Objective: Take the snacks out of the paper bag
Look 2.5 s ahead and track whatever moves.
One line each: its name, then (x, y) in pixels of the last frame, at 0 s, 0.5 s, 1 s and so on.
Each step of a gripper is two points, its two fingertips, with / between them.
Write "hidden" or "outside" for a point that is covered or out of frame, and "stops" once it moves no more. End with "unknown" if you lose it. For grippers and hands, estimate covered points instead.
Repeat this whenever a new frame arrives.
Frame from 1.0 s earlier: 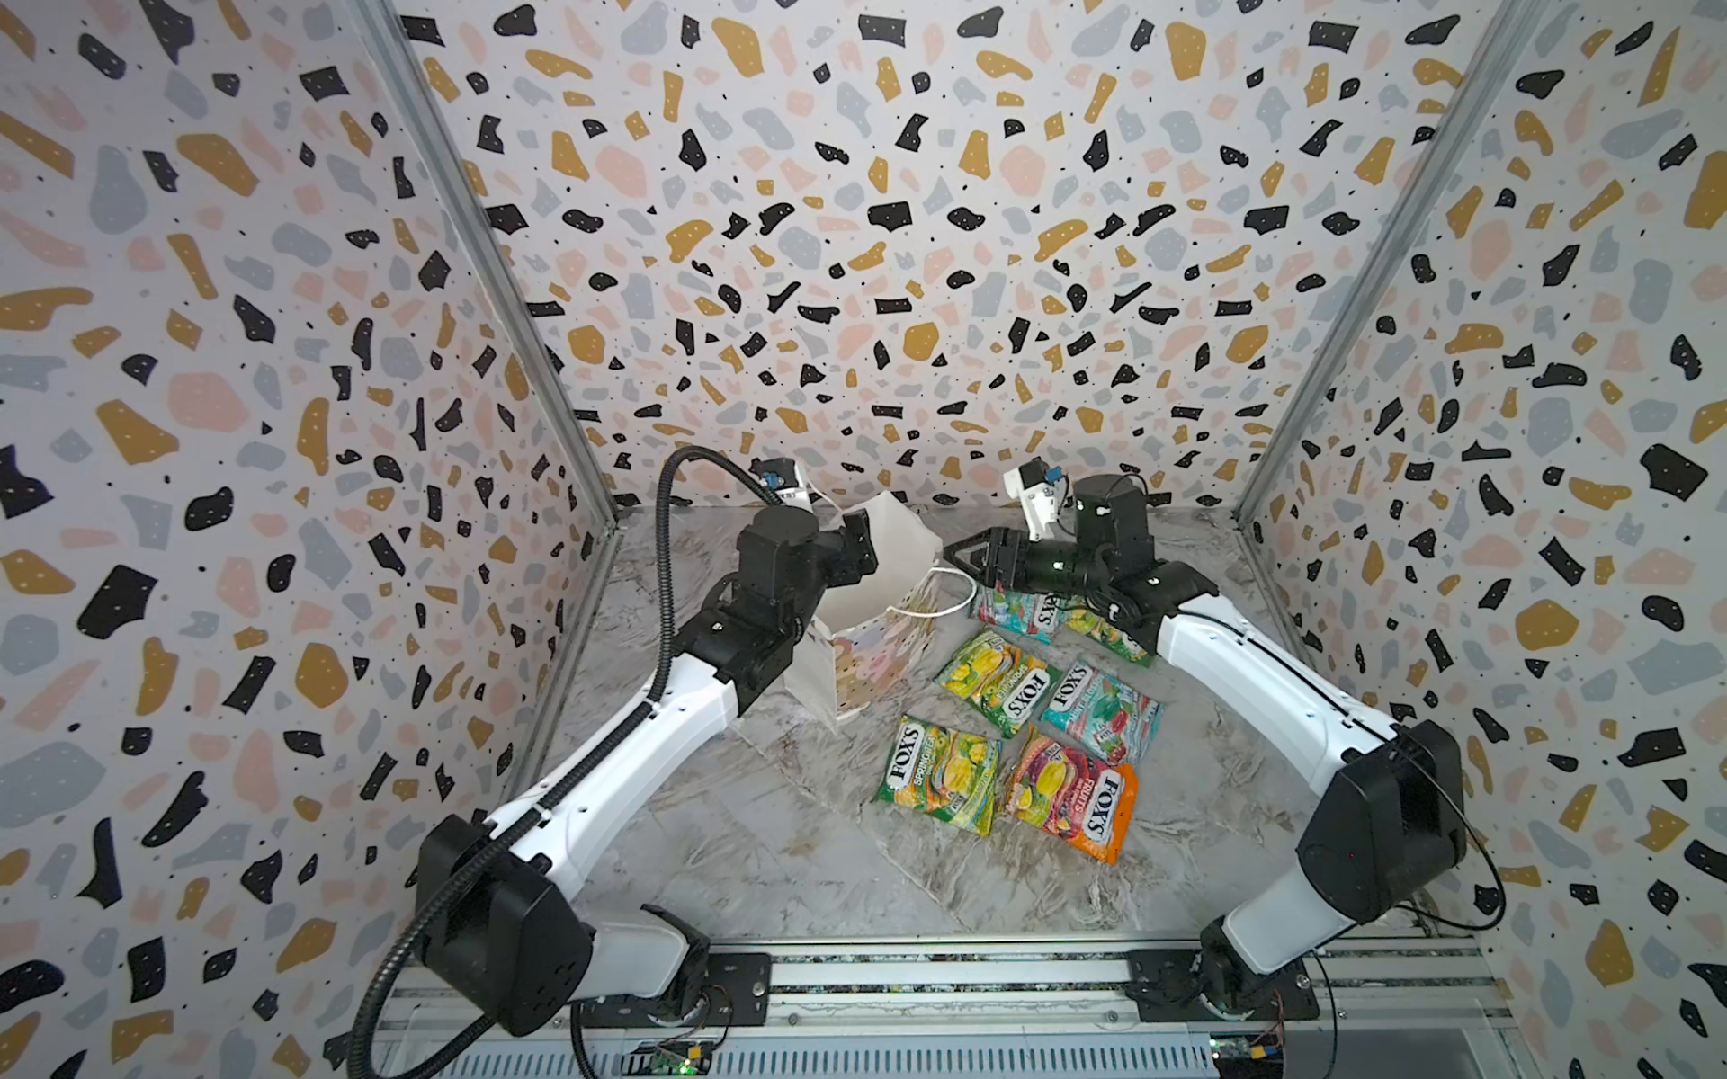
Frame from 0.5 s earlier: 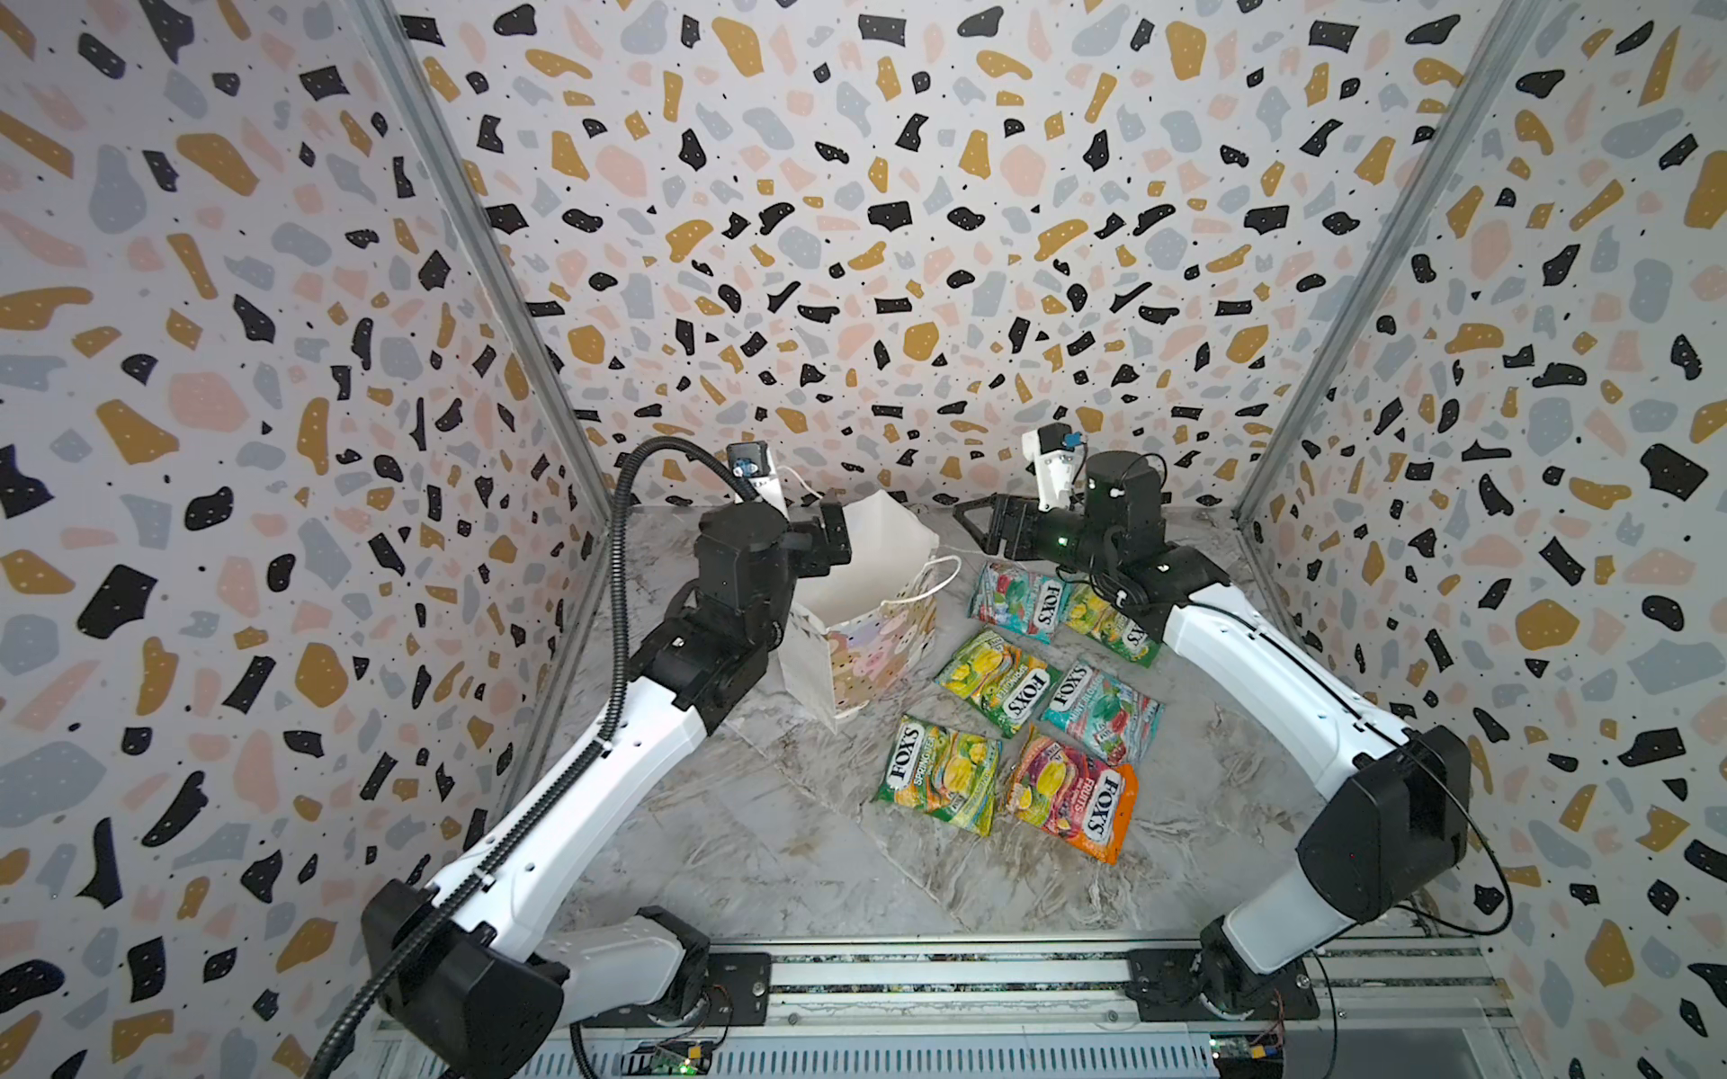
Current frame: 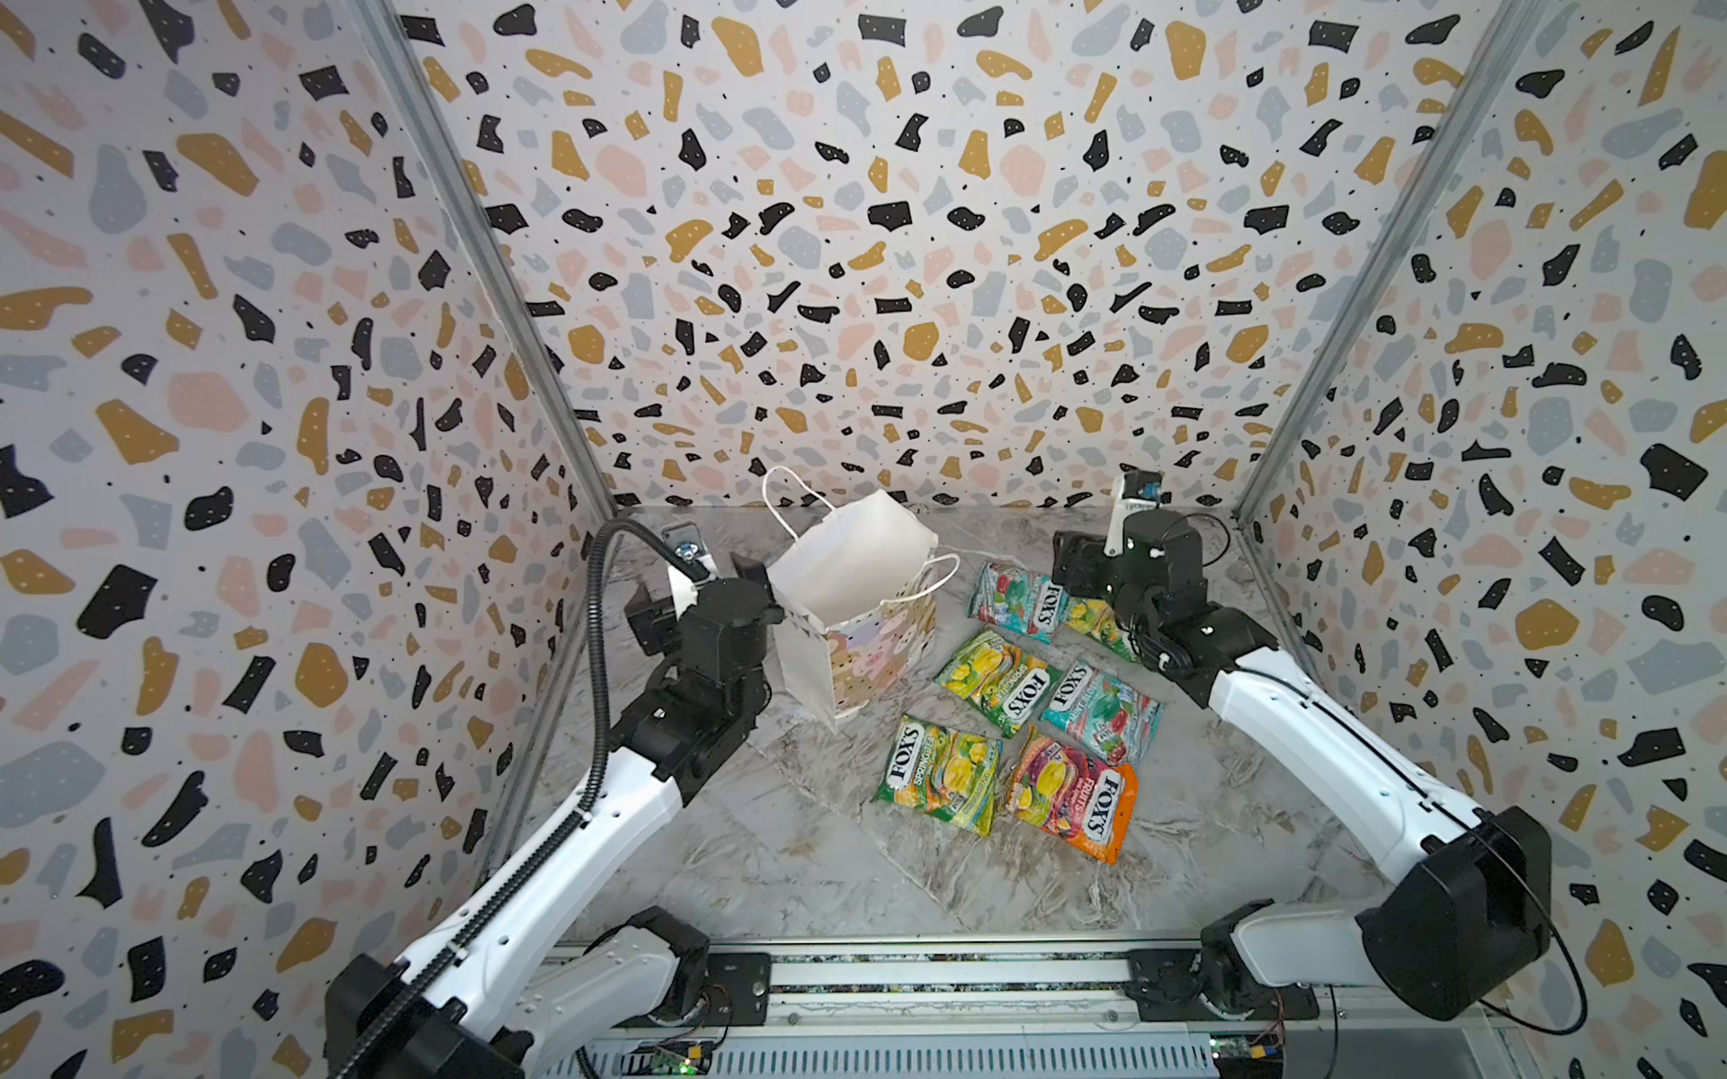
robot's left gripper: (648, 584)/(731, 559) (607, 672)/(680, 632) (620, 722)/(692, 692) (633, 706)/(706, 683) (646, 693)/(720, 676) (632, 695)/(703, 670)
robot's right gripper: (1055, 536)/(1104, 543) (1133, 633)/(1185, 644) (1153, 677)/(1206, 687) (1147, 665)/(1201, 669) (1152, 672)/(1207, 674) (1142, 650)/(1211, 654)

